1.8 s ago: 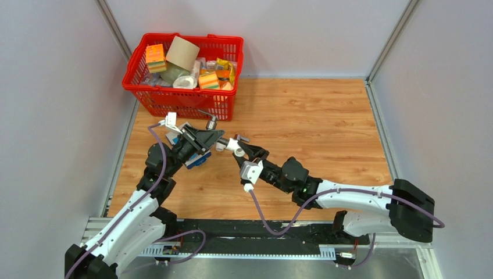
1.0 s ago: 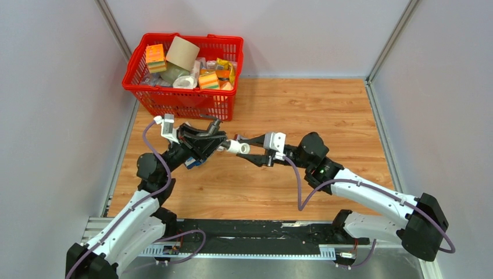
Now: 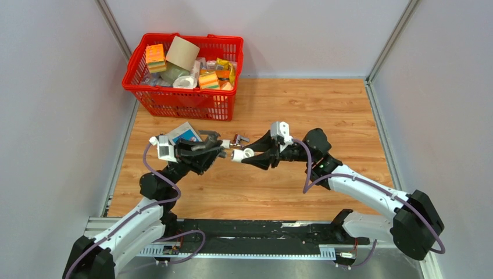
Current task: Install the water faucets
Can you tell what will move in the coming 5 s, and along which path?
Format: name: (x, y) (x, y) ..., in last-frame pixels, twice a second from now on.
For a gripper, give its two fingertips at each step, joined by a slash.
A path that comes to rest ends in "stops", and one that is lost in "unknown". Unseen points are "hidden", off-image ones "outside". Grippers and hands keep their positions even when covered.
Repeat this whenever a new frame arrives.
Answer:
dark metal lever faucet: (210, 145) (193, 125) (193, 125) (196, 127) (198, 128) (198, 128) (197, 127) (197, 125) (197, 123) (200, 122) (202, 121)
white plastic elbow fitting: (242, 155) (237, 141) (234, 138) (231, 136) (228, 135) (227, 135) (226, 134) (225, 132) (226, 129) (229, 128) (233, 127)
robot's left gripper: (221, 141)/(223, 145) (202, 117)/(202, 115) (218, 124)/(218, 120) (213, 125)/(213, 121) (209, 124)/(209, 121) (209, 123)/(209, 119) (209, 123)/(209, 119) (208, 121)/(207, 117) (209, 118)/(208, 115) (213, 116)/(212, 113) (215, 115)/(215, 113)
robot's right gripper: (241, 159)/(242, 151) (237, 144)/(239, 135) (234, 132)/(236, 124) (232, 139)/(233, 132) (229, 140)/(229, 133) (227, 140)/(228, 133) (226, 140)/(226, 133) (225, 138)/(225, 131) (225, 136)/(225, 128) (228, 135)/(228, 126) (230, 135)/(231, 125)

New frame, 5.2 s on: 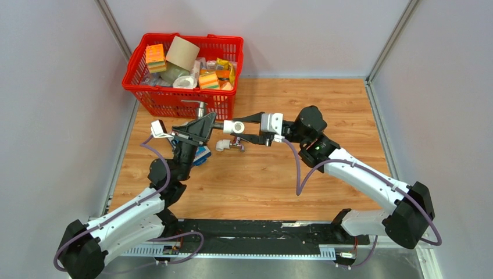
dark metal lever faucet: (203, 120) (203, 122) (205, 126) (208, 138) (201, 135) (193, 132) (191, 131) (201, 136) (205, 137) stops
white plastic elbow fitting: (233, 127) (236, 127) (236, 130) (236, 135) (229, 135) (223, 135) (221, 137) (228, 145) (232, 149) (232, 148) (233, 144)
robot's left gripper: (215, 113)/(215, 112) (217, 114)/(217, 116) (219, 120)/(220, 124) (223, 131)/(226, 136) (235, 140)/(237, 145) (206, 126)/(208, 126) (201, 127)/(202, 124) (211, 134)/(211, 131) (216, 136)/(217, 133) (217, 134)/(217, 131) (218, 130)/(219, 131)
robot's right gripper: (230, 133)/(231, 123) (233, 132)/(233, 122) (235, 131)/(233, 124) (235, 131)/(232, 126) (228, 129)/(227, 125) (243, 134)/(251, 114) (231, 167)/(238, 141) (222, 158)/(229, 136) (222, 158)/(226, 139) (223, 150)/(225, 140) (226, 149)/(227, 138)

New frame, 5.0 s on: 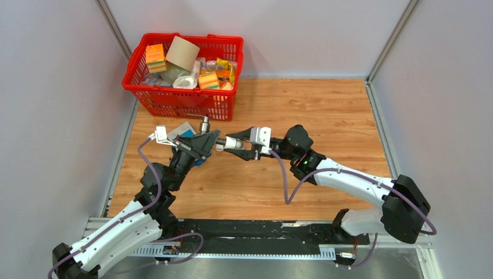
dark metal lever faucet: (205, 134) (207, 147) (198, 137) (200, 134) (204, 136) (209, 136) (210, 135) (206, 134) (210, 134) (214, 131) (211, 135)
white plastic elbow fitting: (233, 143) (234, 154) (223, 146) (226, 148) (230, 151) (234, 153) (235, 151) (234, 148) (239, 145) stops
robot's left gripper: (216, 129)/(218, 129) (222, 141)/(224, 146) (209, 129)/(211, 131) (209, 130)/(210, 128) (213, 135)/(214, 132) (218, 136)/(219, 133) (221, 136)/(223, 133) (217, 131)/(219, 129) (203, 135)/(210, 133) (199, 137)/(206, 132) (205, 131)/(212, 124)
robot's right gripper: (224, 148)/(226, 137) (230, 156)/(227, 148) (235, 145)/(235, 125) (232, 165)/(237, 139) (229, 165)/(235, 143) (227, 163)/(231, 145) (227, 152)/(231, 143) (225, 148)/(228, 137) (230, 145)/(233, 135) stops

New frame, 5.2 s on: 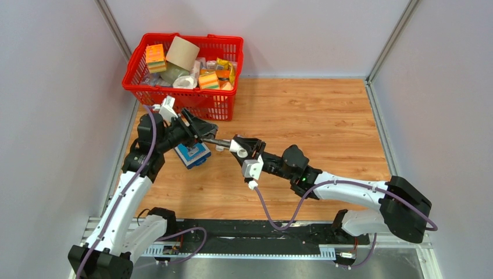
dark metal lever faucet: (210, 137) (210, 139) (209, 142) (205, 146) (206, 150) (208, 152) (206, 151) (204, 150) (207, 149) (211, 147) (212, 146)
white plastic elbow fitting: (239, 148) (240, 148) (239, 144) (237, 139) (237, 138) (237, 135) (233, 136) (230, 137) (232, 137) (238, 141) (240, 145)
robot's left gripper: (209, 132)/(216, 125) (213, 128)/(214, 128) (207, 129)/(209, 133) (205, 133)/(208, 141) (211, 139)/(213, 150) (209, 139)/(213, 150) (211, 142)/(213, 149) (202, 136)/(205, 140) (203, 132)/(205, 131) (210, 133)/(211, 132) (213, 132)/(214, 132)
robot's right gripper: (231, 149)/(233, 140) (230, 151)/(233, 141) (230, 150)/(229, 139) (231, 149)/(228, 141) (232, 149)/(230, 141) (232, 146)/(230, 139) (232, 143)/(230, 138) (235, 132)/(235, 127) (242, 160)/(243, 135) (239, 157)/(242, 133) (234, 154)/(235, 139)

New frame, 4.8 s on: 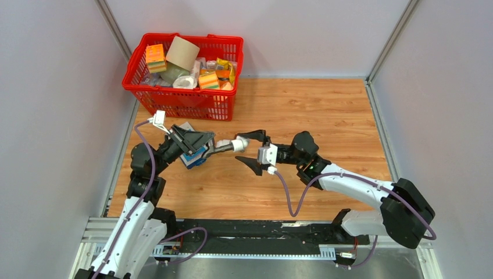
dark metal lever faucet: (212, 147) (211, 144) (208, 146) (208, 142) (209, 138) (202, 134) (205, 132) (207, 131) (211, 130) (215, 133) (215, 135)
white plastic elbow fitting: (240, 144) (239, 146) (238, 147) (239, 146) (239, 143) (233, 137) (235, 135) (238, 134) (241, 134) (245, 140) (245, 144)
robot's left gripper: (212, 133)/(213, 132) (212, 128)/(213, 128) (202, 122)/(208, 126) (207, 132)/(211, 133) (213, 136)/(215, 137) (208, 131)/(210, 133) (206, 128)/(209, 131) (197, 121)/(199, 120) (216, 129)/(217, 127) (220, 133)/(220, 132) (220, 135)/(221, 134)
robot's right gripper: (235, 156)/(237, 136) (231, 151)/(232, 141) (230, 155)/(230, 146) (231, 154)/(232, 144) (231, 151)/(232, 142) (228, 148)/(228, 140) (231, 138)/(232, 135) (247, 149)/(250, 130) (250, 155)/(254, 130) (241, 160)/(243, 137) (239, 155)/(241, 140)

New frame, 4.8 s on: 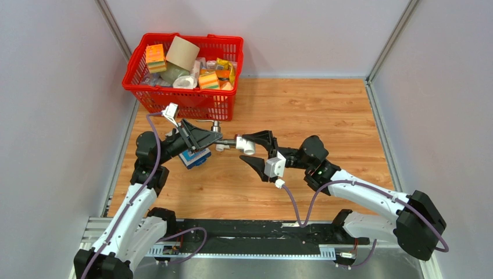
dark metal lever faucet: (216, 136) (214, 133) (212, 135) (210, 138) (206, 136) (205, 133) (205, 133) (203, 130) (199, 127) stops
white plastic elbow fitting: (246, 145) (243, 142) (241, 137) (237, 140) (233, 145) (233, 142) (233, 143) (230, 140) (228, 135) stops
robot's left gripper: (220, 135)/(221, 133) (218, 131)/(219, 131) (216, 131)/(218, 136) (215, 135)/(217, 139) (209, 130)/(211, 130) (210, 130)/(211, 129) (210, 129)/(211, 128) (210, 126)/(210, 125) (202, 120)/(204, 123) (200, 122)/(202, 124) (201, 120)/(204, 119)
robot's right gripper: (240, 156)/(242, 137) (236, 150)/(237, 135) (230, 144)/(229, 138) (240, 130)/(243, 121) (240, 159)/(246, 130) (226, 165)/(232, 137) (225, 158)/(232, 132) (227, 147)/(230, 138) (224, 139)/(225, 135) (228, 133)/(236, 132) (238, 131)/(248, 114)

